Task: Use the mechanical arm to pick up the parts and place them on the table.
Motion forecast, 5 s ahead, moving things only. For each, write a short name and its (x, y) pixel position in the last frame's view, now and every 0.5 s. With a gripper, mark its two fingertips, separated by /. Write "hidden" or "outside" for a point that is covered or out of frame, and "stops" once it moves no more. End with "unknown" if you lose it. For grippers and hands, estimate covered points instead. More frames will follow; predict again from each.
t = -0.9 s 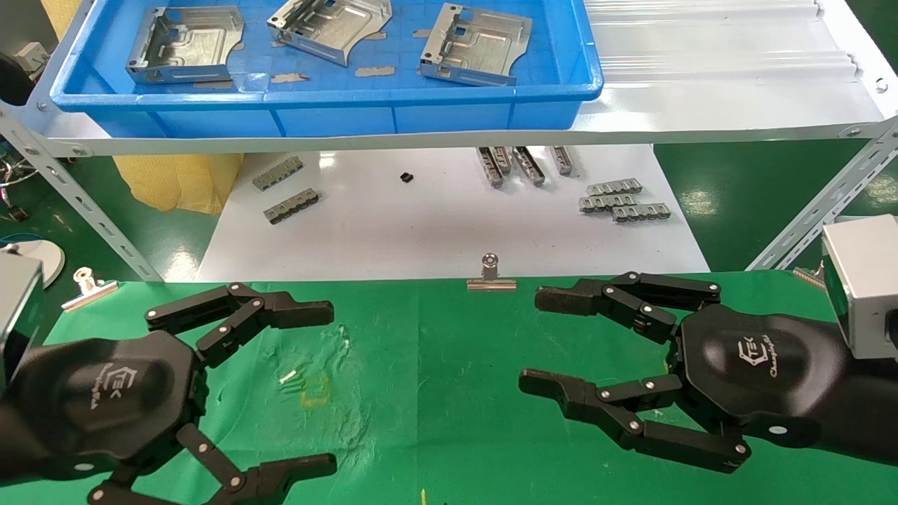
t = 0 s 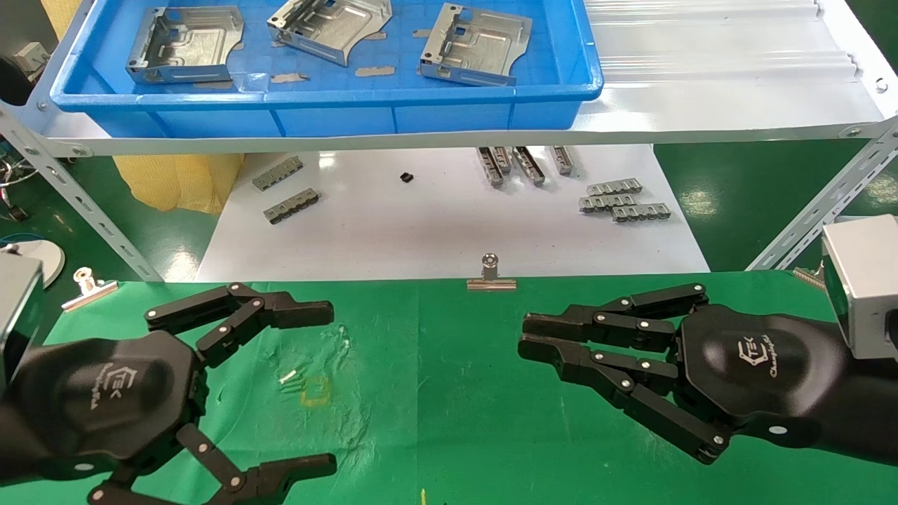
stamped metal bracket plate: (330, 24) (330, 24) (330, 24) (330, 24) (330, 24) (330, 24) (330, 24) (335, 22) (347, 8) (349, 44) (294, 123)
robot's left gripper: (332, 445)/(328, 320) (332, 445)/(328, 320) (334, 411)/(328, 289) (350, 109)/(315, 37) outside outside (335, 8)/outside (321, 0)/outside outside outside (270, 78)/(266, 65)
robot's right gripper: (523, 341)/(525, 323) (523, 336)/(524, 329) (523, 335)/(524, 329) (523, 335)/(524, 329) (523, 342)/(525, 323) (526, 367)/(533, 302) (538, 396)/(548, 284) (544, 405)/(554, 279) stops

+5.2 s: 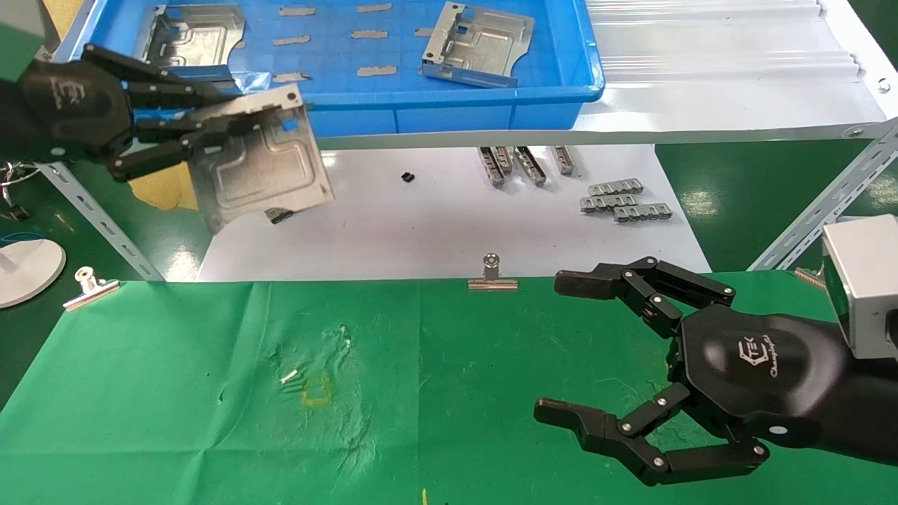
stamped metal bracket plate: (260, 157) (257, 192) (283, 345) (299, 371) (308, 382) stops
robot's left gripper: (250, 110)/(246, 98) (248, 163)/(245, 151) (287, 298)/(286, 286) (306, 351)/(307, 341) (313, 345)/(314, 333) (314, 323)/(309, 296) (313, 327)/(300, 276) (326, 333)/(311, 269) (334, 340)/(319, 267) (334, 369)/(322, 278) (332, 438)/(328, 316)

